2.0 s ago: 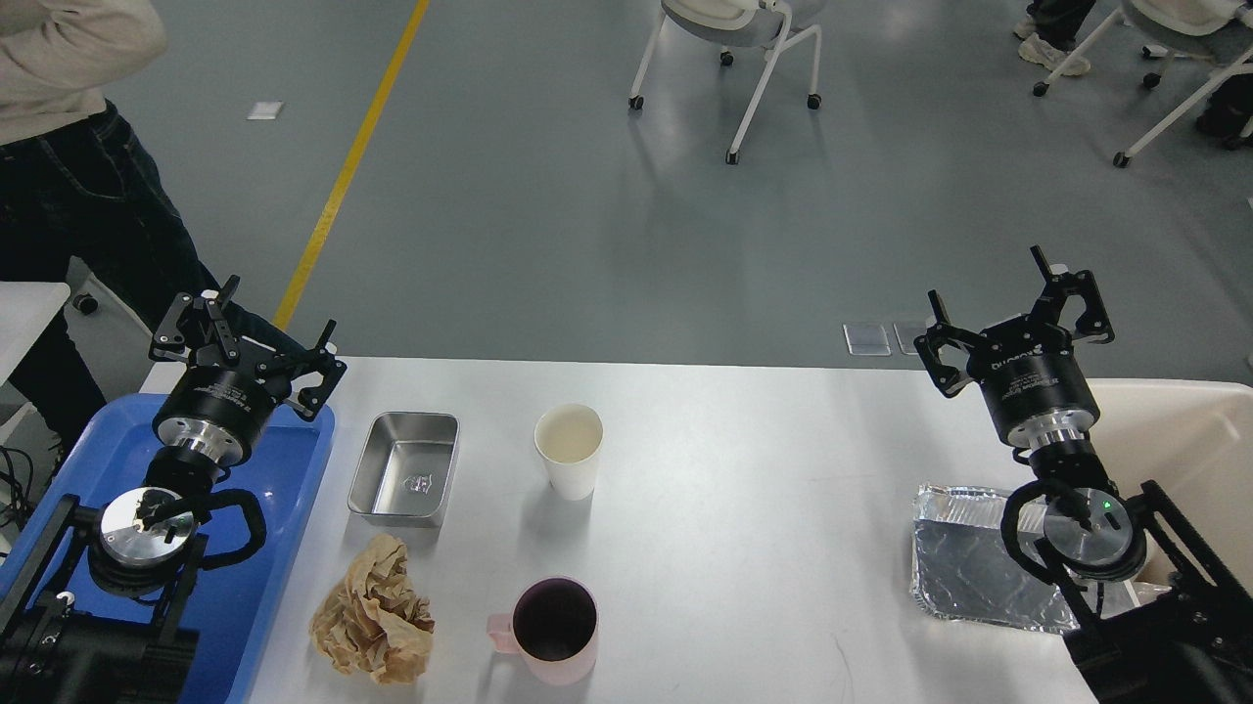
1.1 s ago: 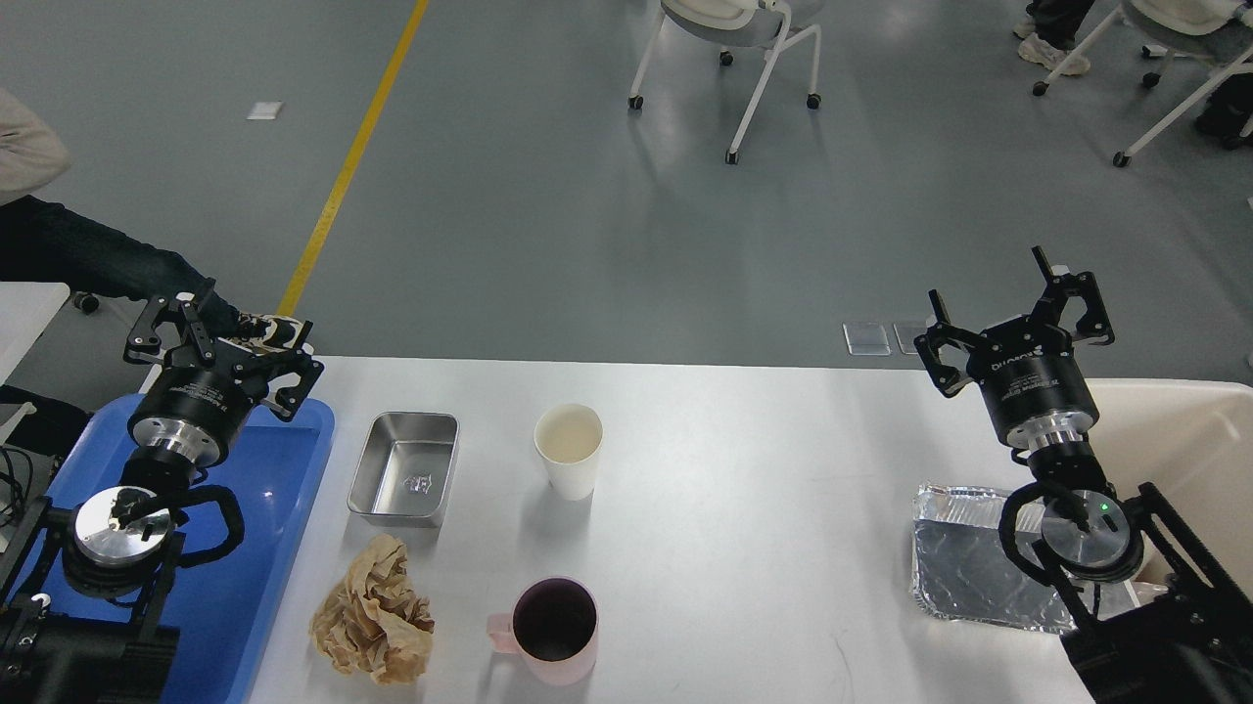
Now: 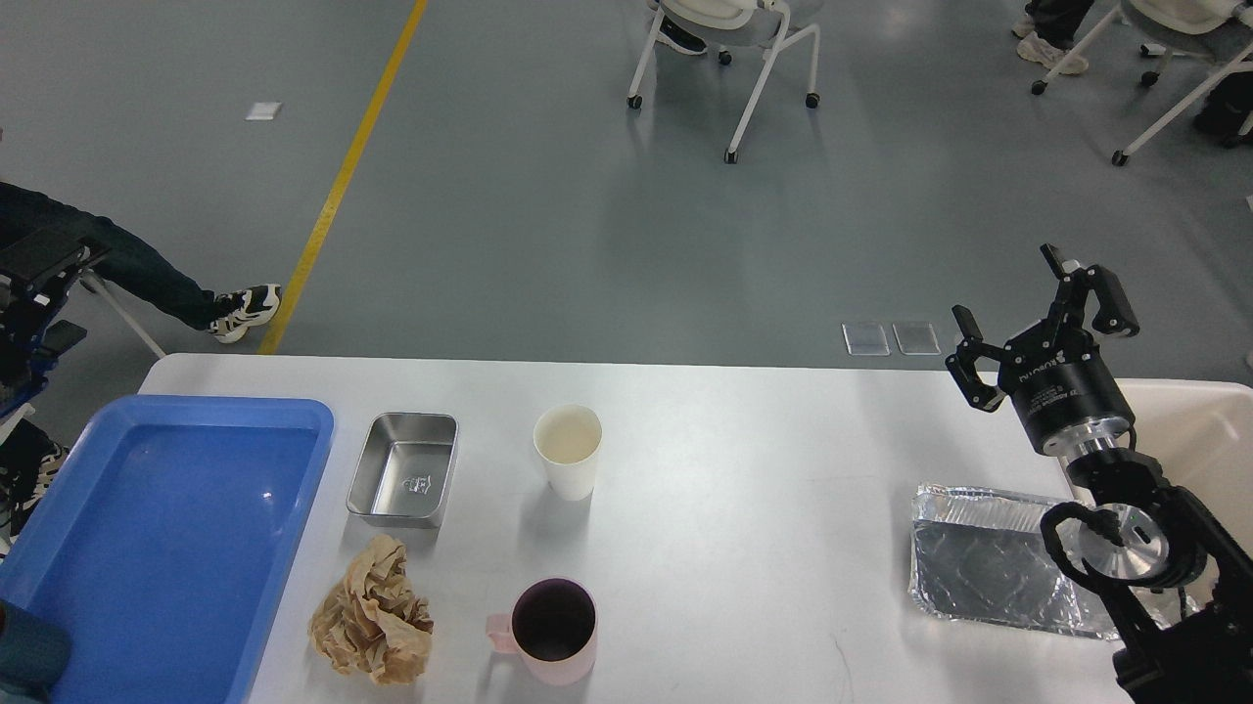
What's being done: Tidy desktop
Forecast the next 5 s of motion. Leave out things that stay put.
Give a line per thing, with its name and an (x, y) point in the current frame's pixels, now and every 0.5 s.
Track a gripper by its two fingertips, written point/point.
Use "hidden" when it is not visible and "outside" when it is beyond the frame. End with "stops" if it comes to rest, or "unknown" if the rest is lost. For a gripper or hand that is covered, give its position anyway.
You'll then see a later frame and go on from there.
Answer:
pink mug: (552, 630) (552, 630) (552, 630) (552, 630) (552, 630) (552, 630) (552, 630) (552, 630) (552, 630) (541, 628) (564, 569)
robot's left gripper: (93, 240)/(58, 313) (171, 379)/(100, 426) (204, 443)/(132, 485) (324, 415)/(258, 438) (427, 488)/(362, 480) (533, 537)/(474, 508) (534, 562)/(477, 522) (560, 597)/(512, 545) (557, 600)/(523, 556) (545, 587)/(545, 587) (571, 551)/(571, 551)
robot's right gripper: (1041, 236)/(961, 292) (1038, 238)/(959, 295) (1039, 239)/(960, 296) (1053, 239)/(974, 297) (1050, 238)/(971, 295) (1061, 240)/(980, 297) (1065, 240)/(984, 297) (1073, 238)/(991, 295) (1090, 238)/(1006, 294) (1093, 234)/(1008, 290) (1087, 229)/(1002, 285)

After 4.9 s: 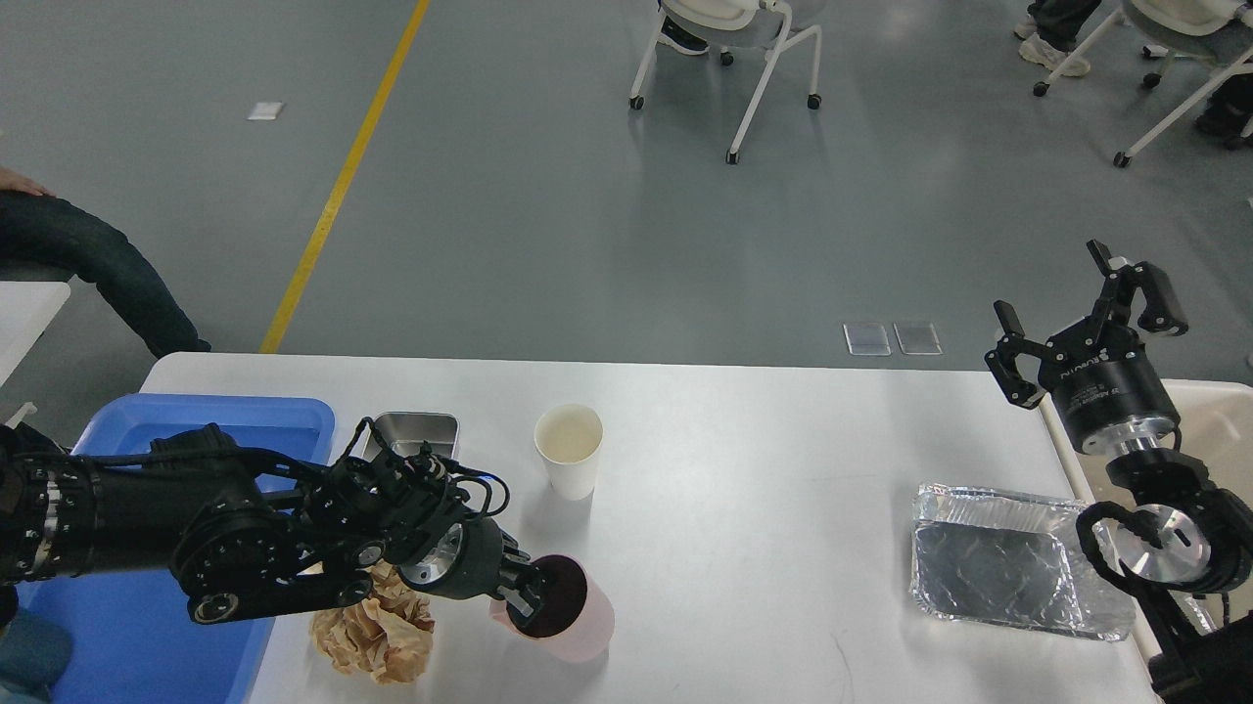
pink mug: (560, 608) (555, 469) (389, 482) (223, 495) (145, 553) (148, 614) (153, 637) stops
robot's left gripper: (554, 573)/(554, 573) (558, 404)/(558, 404) (408, 286)/(407, 285) (173, 402)/(172, 402) (115, 542)/(113, 541) (143, 591)/(112, 581) (168, 622)/(97, 599) (224, 484)/(157, 460) (193, 443)/(121, 415) (205, 406)/(126, 374) (266, 424)/(195, 420)
robot's right gripper: (1089, 232)/(1004, 288) (1085, 232)/(1001, 288) (1080, 233)/(996, 289) (1077, 234)/(994, 291) (1074, 238)/(992, 295) (1075, 240)/(993, 297) (1071, 240)/(990, 297) (1066, 236)/(984, 293) (1053, 241)/(975, 298) stops

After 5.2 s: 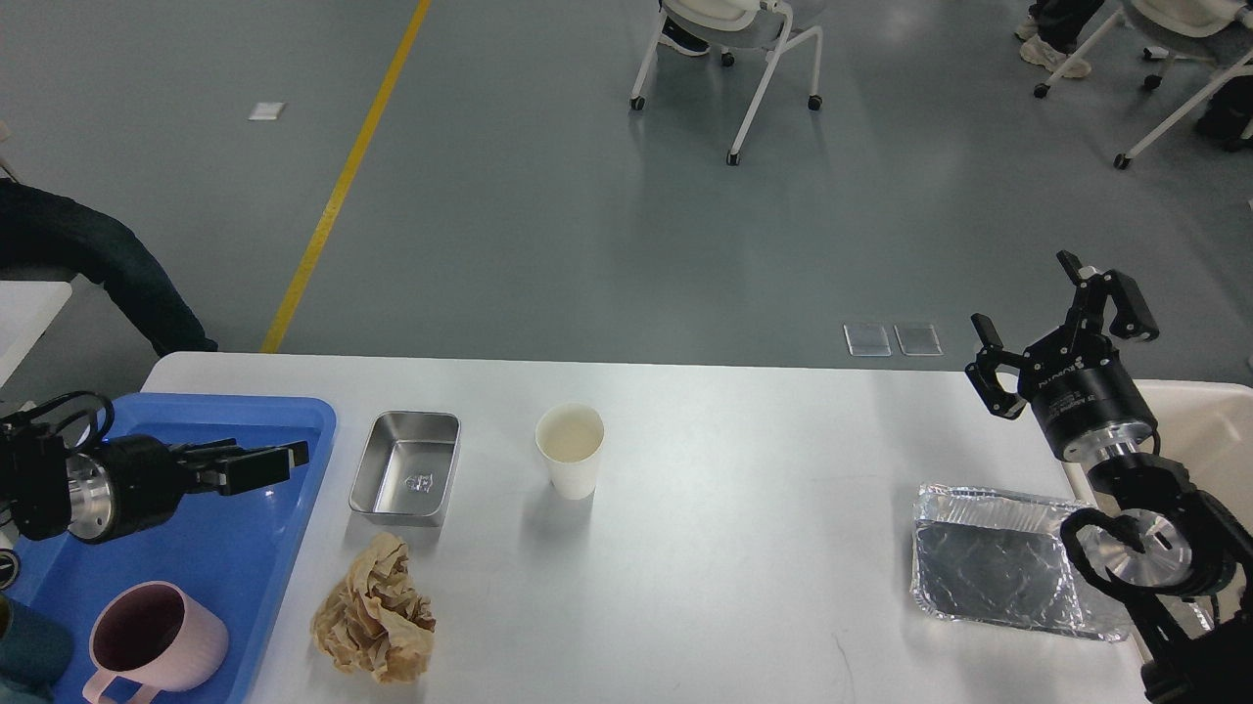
small steel container: (405, 467) (405, 467) (405, 467) (405, 467) (404, 459) (384, 426) (257, 343) (138, 373) (160, 443) (172, 459) (184, 475)
robot's left gripper: (305, 439)/(238, 437) (354, 449)/(295, 451) (398, 467)/(341, 469) (387, 478)/(347, 480) (379, 499)/(379, 499) (361, 432)/(361, 432) (205, 361)/(204, 361) (94, 417)/(92, 417) (125, 480)/(113, 483) (161, 461)/(85, 485) (86, 175)/(113, 255)

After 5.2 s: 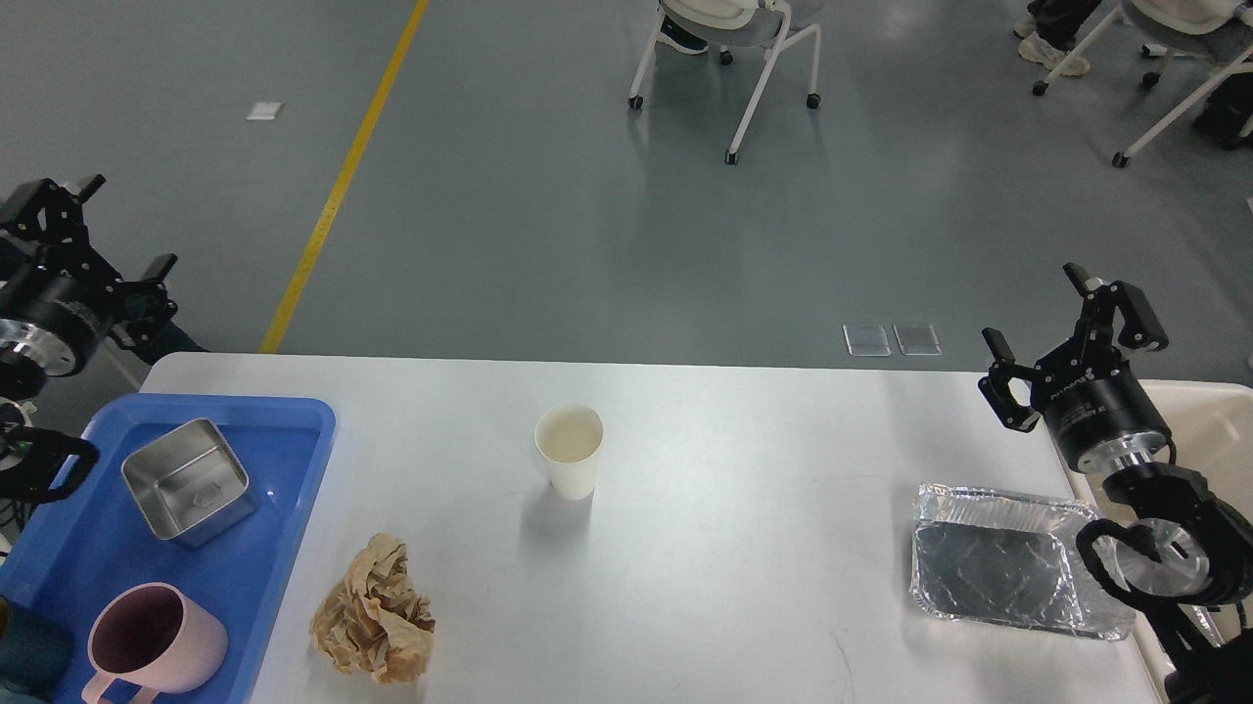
aluminium foil tray: (1020, 561) (1020, 561) (1020, 561) (1020, 561) (1020, 561) (1020, 561) (1020, 561) (1020, 561) (1020, 558) (1019, 546) (1027, 493)
robot's left gripper: (99, 181)/(164, 253) (226, 280)/(306, 322) (243, 302)/(319, 349) (263, 318)/(333, 366) (297, 353)/(356, 406) (301, 362)/(358, 416) (301, 367)/(358, 421) (303, 370)/(360, 424) (295, 386)/(352, 439) stops
robot's right gripper: (1066, 256)/(992, 315) (991, 260)/(960, 327) (1006, 460)/(1060, 489) (1161, 515)/(1251, 520) (1160, 521)/(1247, 539) (1061, 568)/(1134, 584) (1059, 557)/(1133, 568) (1068, 562)/(1143, 574) (1086, 577)/(1095, 579) (1076, 577)/(1076, 577) (1087, 533)/(1087, 533)

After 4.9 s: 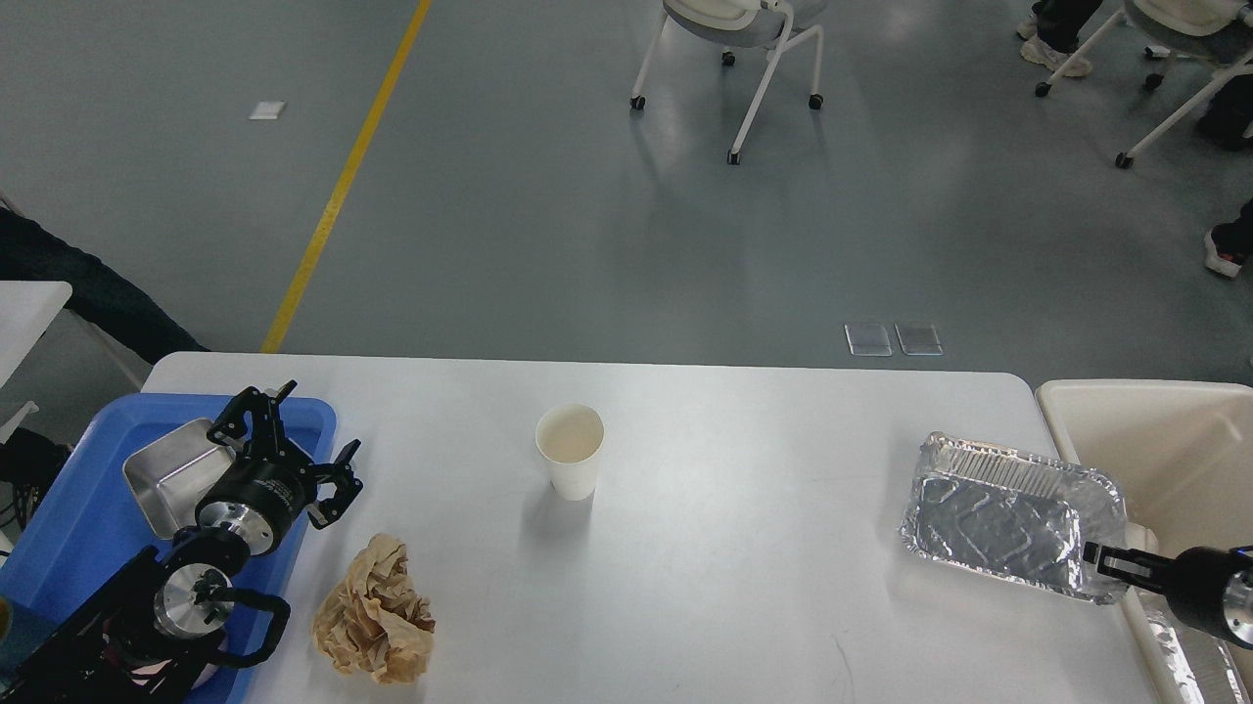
aluminium foil tray: (1014, 516) (1079, 409) (1101, 338) (955, 333) (837, 367) (786, 381) stops
robot's left gripper: (295, 389)/(352, 443) (295, 390)/(351, 444) (293, 394)/(349, 448) (289, 397)/(345, 450) (290, 396)/(345, 449) (323, 390)/(371, 448) (150, 290)/(150, 368) (67, 315)/outside (145, 359)/(65, 391) (314, 362)/(255, 399) (552, 417)/(491, 433)
robot's right gripper: (1080, 547)/(1080, 547) (1179, 419)/(1179, 419) (1172, 386)/(1172, 386) (1019, 363)/(1019, 363) (894, 385)/(894, 385) (852, 394)/(852, 394) stops

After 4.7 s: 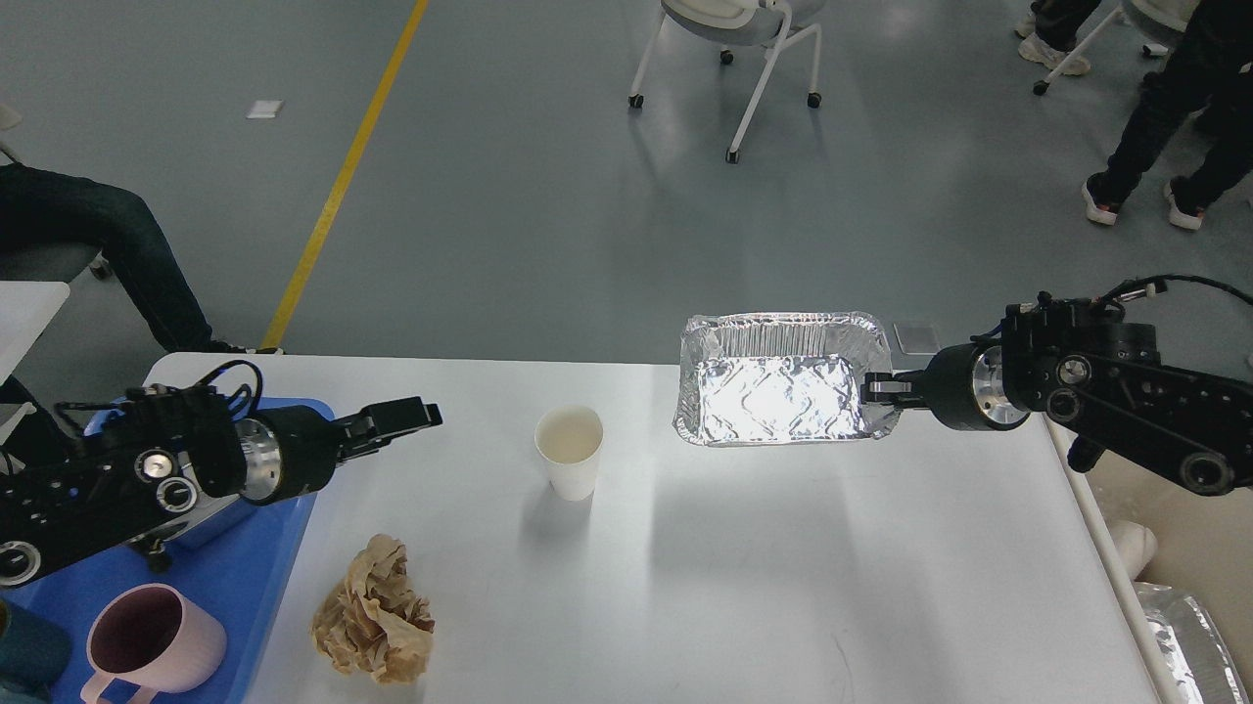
aluminium foil tray: (787, 377) (791, 375) (793, 374) (790, 375) (784, 375) (761, 384) (746, 387) (738, 383) (728, 381) stops
white paper cup: (570, 450) (570, 450) (568, 450) (568, 454) (531, 409) (440, 324) (520, 201) (674, 287) (734, 343) (741, 354) (760, 348)
robot's left gripper: (430, 404)/(371, 432) (582, 434)/(522, 447) (565, 434)/(537, 440) (538, 452)/(538, 452) (508, 417)/(508, 417) (397, 302)/(397, 302) (493, 167)/(492, 167) (691, 277)/(690, 276) (716, 319)/(714, 319) (749, 339)/(691, 326) (769, 333)/(697, 320)
robot's right gripper: (857, 389)/(857, 389) (863, 388)/(863, 388) (863, 387)/(863, 387) (861, 388)/(861, 388) (858, 394)/(858, 394) (826, 406)/(826, 406) (815, 407)/(815, 407) (808, 401)/(808, 401) (799, 399)/(799, 399) stops

